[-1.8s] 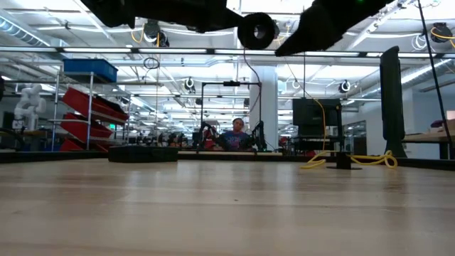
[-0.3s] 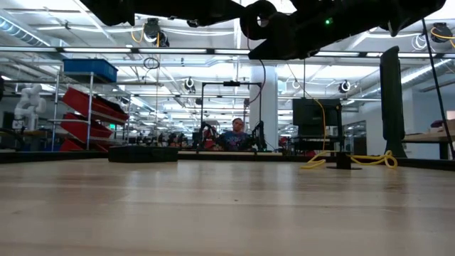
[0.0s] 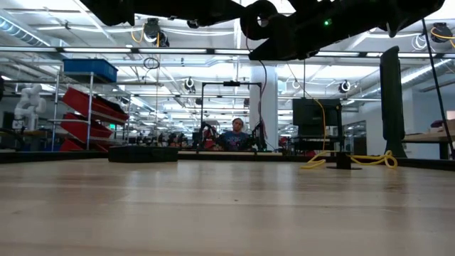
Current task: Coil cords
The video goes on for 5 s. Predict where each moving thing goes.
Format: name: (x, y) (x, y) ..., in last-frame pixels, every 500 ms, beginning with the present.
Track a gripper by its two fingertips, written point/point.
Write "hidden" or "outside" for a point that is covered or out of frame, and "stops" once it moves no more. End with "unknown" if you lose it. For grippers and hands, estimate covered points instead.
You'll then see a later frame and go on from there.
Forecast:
black spool: (259, 20) (251, 57) (252, 45) (251, 47) (250, 50) stops
red cord: (261, 77) (259, 80) (284, 96) (306, 98) (329, 100) (352, 102) (286, 117) (282, 117) (282, 119) (287, 117) (282, 126)
robot's left gripper: (246, 12)/(246, 12) (242, 45)/(242, 45) (242, 34)/(242, 34) (237, 49)/(237, 49) (239, 42)/(239, 42) stops
robot's right gripper: (252, 57)/(252, 57) (263, 46)/(263, 46) (273, 75)/(273, 75) (284, 20)/(284, 20) (311, 66)/(311, 66) (330, 90)/(330, 91) (329, 82)/(330, 84) (292, 46)/(298, 46) (268, 44)/(274, 47) (268, 49)/(270, 50) (273, 90)/(273, 90)

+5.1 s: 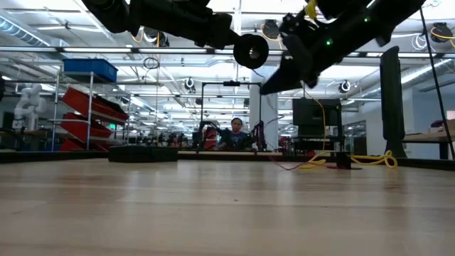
red cord: (282, 128) (280, 125) (278, 123) (278, 127) (279, 133) (279, 139) (280, 138) (281, 138) (280, 137) (291, 136) (301, 133)
robot's right gripper: (262, 92)/(262, 92) (263, 6)/(263, 6) (298, 81)/(298, 81) (296, 100)/(298, 101) (322, 122)/(328, 120) (274, 78)/(280, 78) (239, 85)/(248, 82) (240, 78)/(245, 76) (237, 74)/(237, 74) (279, 48)/(279, 48) (260, 79)/(260, 79)

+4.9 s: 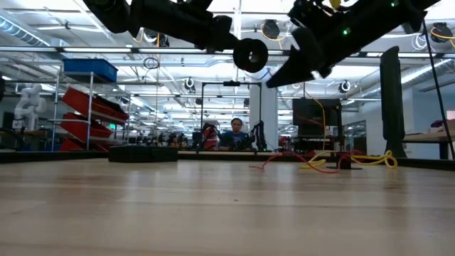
black spool: (250, 55) (247, 65) (250, 61) (251, 59) (251, 57) (252, 55) (252, 55) (252, 55) (253, 57) (253, 59) (252, 61)
red cord: (302, 137) (294, 119) (329, 124) (319, 134) (310, 144) (307, 146) (307, 146) (306, 146) (309, 145) (305, 144) (312, 143)
robot's left gripper: (241, 44)/(241, 44) (239, 52)/(239, 52) (242, 49)/(242, 49) (243, 45)/(243, 45) (243, 45)/(243, 45) (244, 44)/(244, 44) (244, 43)/(244, 43) (244, 44)/(244, 44) (244, 46)/(244, 46) (243, 46)/(243, 46) (243, 50)/(243, 50)
robot's right gripper: (269, 85)/(269, 85) (267, 13)/(267, 13) (310, 66)/(310, 66) (301, 94)/(301, 95) (276, 67)/(279, 72) (242, 75)/(248, 76) (240, 74)/(247, 75) (237, 72)/(237, 72) (268, 50)/(268, 50) (247, 67)/(247, 67) (286, 33)/(286, 33)

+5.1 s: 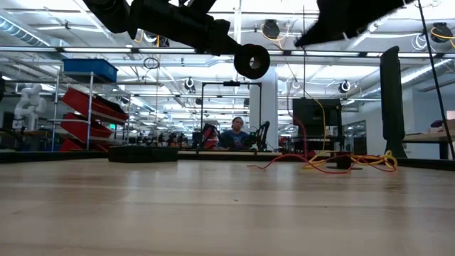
red cord: (314, 143) (311, 146) (297, 146) (288, 149) (288, 149) (290, 150) (299, 152) (302, 152) (300, 150) (306, 146) (306, 152)
robot's right gripper: (296, 44)/(296, 44) (299, 94)/(299, 94) (274, 102)/(275, 103) (248, 79)/(253, 80) (230, 90)/(237, 90) (235, 74)/(240, 74) (234, 69)/(234, 69) (281, 61)/(281, 61) (247, 52)/(247, 52) (299, 24)/(299, 24) (319, 102)/(319, 102)

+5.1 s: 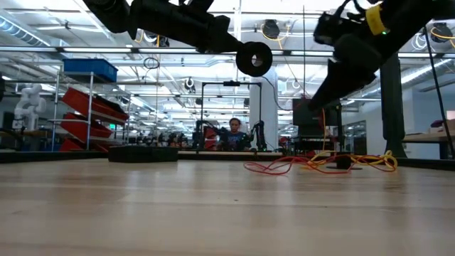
robot's right gripper: (311, 107)/(311, 107) (323, 133)/(324, 133) (331, 116)/(333, 115) (280, 90)/(284, 87) (255, 97)/(261, 93) (249, 92)/(250, 92) (268, 55)/(268, 55) (277, 116)/(277, 116) (255, 46)/(255, 46) (318, 85)/(318, 85) (297, 126)/(298, 126)

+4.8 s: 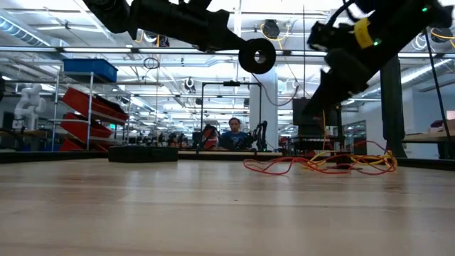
robot's right gripper: (305, 114)/(305, 114) (305, 137)/(308, 135) (283, 113)/(286, 113) (264, 89)/(272, 87) (254, 87)/(259, 87) (247, 79)/(247, 79) (265, 58)/(265, 58) (303, 98)/(303, 98) (251, 85)/(251, 85) (302, 41)/(302, 41) (325, 89)/(325, 89)

